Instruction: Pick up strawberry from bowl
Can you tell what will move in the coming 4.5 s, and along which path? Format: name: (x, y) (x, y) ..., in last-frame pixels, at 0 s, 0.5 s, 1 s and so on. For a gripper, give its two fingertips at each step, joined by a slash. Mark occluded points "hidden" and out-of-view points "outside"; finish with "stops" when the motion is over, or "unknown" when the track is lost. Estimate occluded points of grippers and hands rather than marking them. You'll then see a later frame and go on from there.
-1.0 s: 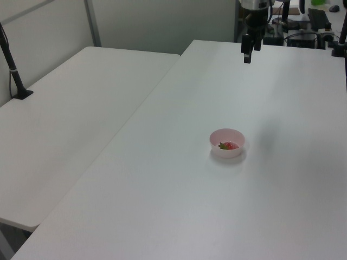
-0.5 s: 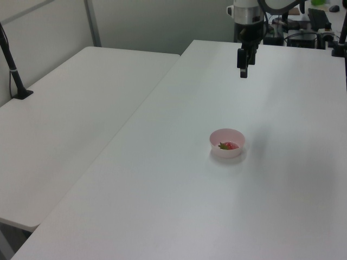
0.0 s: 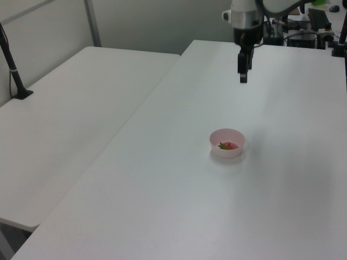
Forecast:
red strawberry: (229, 147) (229, 147) (229, 147) (229, 147) (228, 147) (223, 132) (226, 103) (238, 81) (245, 84) (245, 88)
gripper: (247, 71)/(243, 83) (230, 113)/(230, 128) (229, 126)/(230, 141) (228, 138)/(230, 152) (226, 144)/(227, 152) (222, 138)/(223, 145) (220, 94)/(219, 100) (239, 76)/(238, 81) (244, 83)/(243, 89) (242, 66)/(238, 77)

